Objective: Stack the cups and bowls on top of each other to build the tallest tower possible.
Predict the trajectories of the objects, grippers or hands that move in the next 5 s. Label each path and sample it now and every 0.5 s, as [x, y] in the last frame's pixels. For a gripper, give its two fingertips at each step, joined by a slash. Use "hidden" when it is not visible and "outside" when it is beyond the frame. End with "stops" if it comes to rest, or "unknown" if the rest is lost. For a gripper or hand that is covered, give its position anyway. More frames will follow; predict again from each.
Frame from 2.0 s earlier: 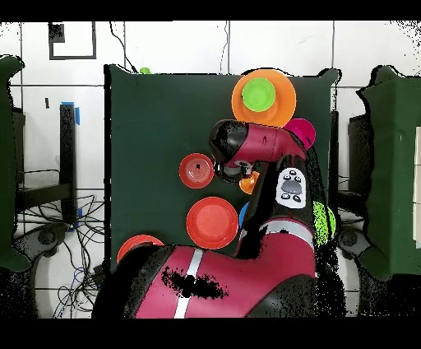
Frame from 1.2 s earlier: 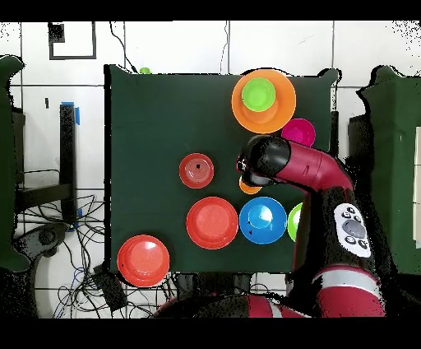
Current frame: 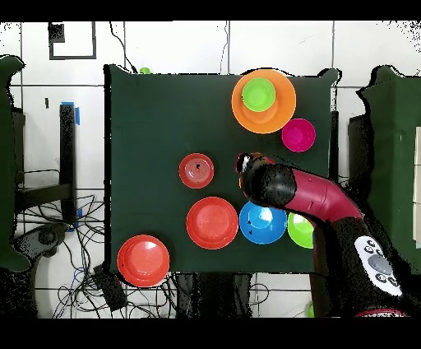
small orange cup: [250, 182] hidden [250, 183] [241, 188] [231, 192] [226, 195] stops
shallow red bowl: [212, 223] [212, 223] [212, 223] [209, 228] [208, 233] stops
blue bowl: [263, 220] [263, 220] [263, 220] [264, 222] [264, 229] stops
gripper: [248, 158]/[261, 160] [240, 174]/[253, 176] [231, 189]/[243, 190] [228, 200]/[240, 201] [228, 209]/[240, 209] [232, 206]/[242, 206] [243, 203]/[243, 203] [244, 198]/[246, 198] [238, 193]/[251, 194] [242, 176]/[253, 177] [228, 173]/[240, 175]

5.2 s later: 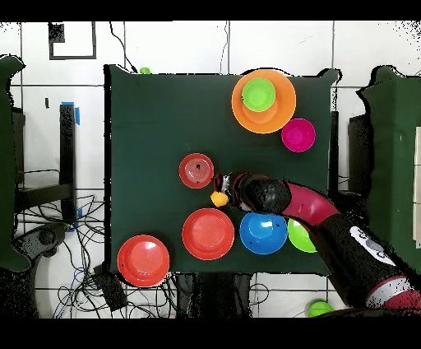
gripper: [217, 178]/[228, 179] [199, 198]/[210, 199] [199, 204]/[209, 204] [199, 190]/[209, 191] [205, 182]/[215, 183] [219, 171]/[229, 173] [234, 172]/[243, 172] [235, 173]/[243, 173] [227, 171]/[234, 171] [222, 176]/[230, 175] [226, 181]/[234, 179]

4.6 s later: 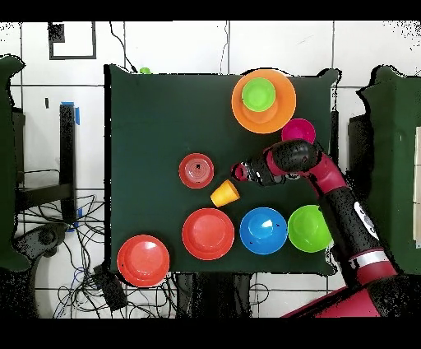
gripper: [223, 178]/[231, 177] [231, 184]/[239, 182] [243, 196]/[251, 194] [240, 202]/[248, 199] [231, 206]/[239, 203] [231, 202]/[240, 198] [231, 192]/[240, 188] [233, 182]/[242, 179] [234, 178]/[244, 175] [235, 176]/[244, 173] [230, 172]/[240, 169]

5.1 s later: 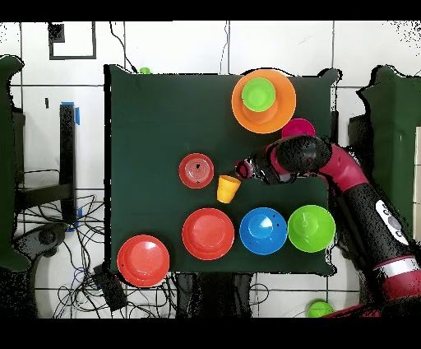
small orange cup: [228, 188] [228, 188] [227, 188] [227, 189] [227, 191] [228, 196] [232, 199] [243, 187] [246, 143] [243, 114] [251, 121]
gripper: [230, 172]/[239, 169] [221, 171]/[230, 168] [212, 176]/[221, 173] [211, 184]/[219, 180] [213, 186]/[222, 182] [216, 193]/[221, 190] [222, 201]/[222, 201] [232, 193]/[232, 193] [242, 144]/[242, 144] [225, 109]/[225, 109] [243, 119]/[243, 119]

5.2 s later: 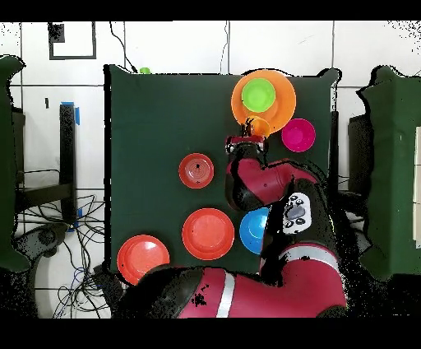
small orange cup: [257, 128] [269, 143] [274, 150] [266, 141] hidden hidden hidden hidden hidden hidden hidden
large orange bowl: [263, 102] [259, 120] [258, 128] [258, 127] [254, 119] [247, 109] stops
small green bowl: [258, 95] [256, 116] [260, 129] [258, 130] [254, 126] [249, 119] hidden hidden [249, 119] [247, 121] hidden
gripper: [246, 124]/[246, 124] [261, 140]/[261, 140] [265, 146]/[265, 146] [255, 137]/[255, 137] [248, 123]/[248, 123] [257, 120]/[257, 120] [253, 116]/[253, 116] [245, 117]/[245, 117] [239, 127]/[239, 127] [236, 123]/[236, 123] [237, 115]/[237, 115]

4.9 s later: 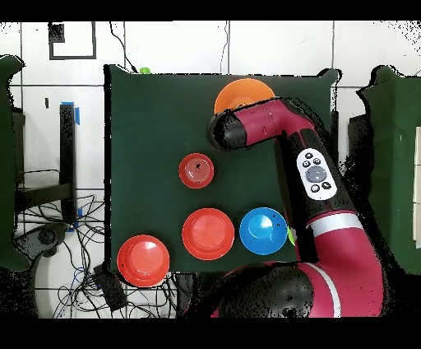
gripper: [236, 116]/[236, 116] [241, 115]/[241, 115] [246, 117]/[246, 117] [242, 122]/[246, 122] [238, 123]/[250, 122] [238, 124]/[250, 123] [245, 118]/[258, 119] [250, 109]/[265, 111] [235, 124]/[250, 126] [206, 160]/[220, 161] [191, 185]/[205, 185]

